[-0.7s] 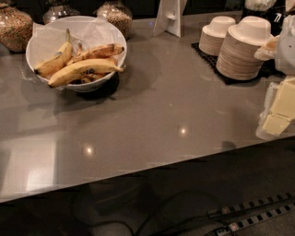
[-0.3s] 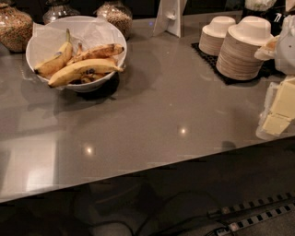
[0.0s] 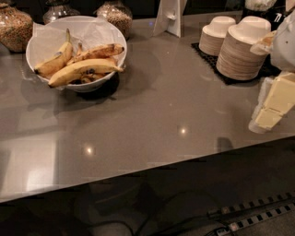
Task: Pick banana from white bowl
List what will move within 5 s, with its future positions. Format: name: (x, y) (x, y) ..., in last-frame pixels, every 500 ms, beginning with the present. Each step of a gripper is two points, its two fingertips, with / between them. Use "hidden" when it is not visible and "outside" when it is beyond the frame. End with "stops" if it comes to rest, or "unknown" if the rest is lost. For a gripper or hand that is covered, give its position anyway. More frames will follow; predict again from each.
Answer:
robot gripper with pale yellow fingers: (256, 130)/(252, 50) (219, 105)/(222, 31) (183, 84)/(187, 17) (165, 78)/(169, 13) (146, 78)/(148, 13) (127, 78)/(126, 19) (106, 73)/(105, 31) (90, 69)/(89, 40) (85, 69)/(84, 41) (82, 69)/(80, 44) (83, 70)/(81, 49)

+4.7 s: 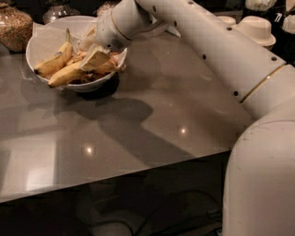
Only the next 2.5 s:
robot gripper with pale yellow fingers: (82, 69)/(80, 47) (83, 71)/(82, 50) (84, 74)/(83, 54) (85, 75)/(84, 58) (85, 74)/(84, 60) (87, 69)/(86, 55)

